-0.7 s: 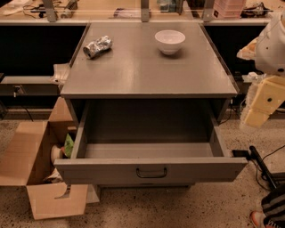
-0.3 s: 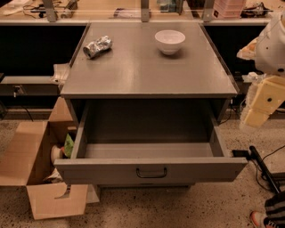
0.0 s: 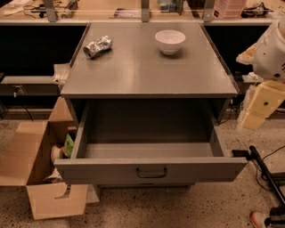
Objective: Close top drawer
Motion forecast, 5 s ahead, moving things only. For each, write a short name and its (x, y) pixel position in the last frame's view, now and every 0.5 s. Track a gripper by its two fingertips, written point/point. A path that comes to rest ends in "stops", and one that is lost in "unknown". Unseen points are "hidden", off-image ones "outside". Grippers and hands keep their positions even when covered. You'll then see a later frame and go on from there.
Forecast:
grey top drawer: (150, 145) (150, 145) (150, 145) (150, 145) (150, 145) (150, 145) (150, 145) (150, 144) (150, 143) (150, 141) (150, 136)
robot gripper with yellow fingers: (236, 60)/(241, 131) (218, 98)/(223, 148) (206, 132)/(210, 156) (198, 157)/(202, 163) (195, 169)/(198, 176) (195, 175)/(198, 181) (195, 180)/(198, 186) (195, 176)/(198, 192) (195, 173)/(199, 199) (195, 168)/(199, 202) (194, 161)/(199, 198)

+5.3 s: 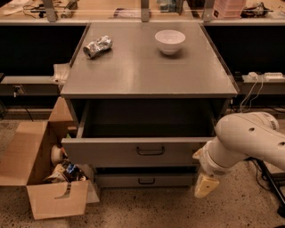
grey top drawer: (150, 134) (150, 133) (149, 130) (149, 129) (149, 127) (149, 126) (149, 125) (149, 124) (148, 122) stops
robot gripper with yellow fingers: (193, 156)/(198, 196) (188, 157)/(192, 172) (189, 157)/(191, 161) (187, 150)/(189, 154) (187, 145)/(188, 150) (186, 142)/(188, 146) (185, 141)/(187, 145) (185, 138)/(189, 151) (185, 127)/(194, 167) (184, 123)/(195, 168) (182, 112)/(197, 171)

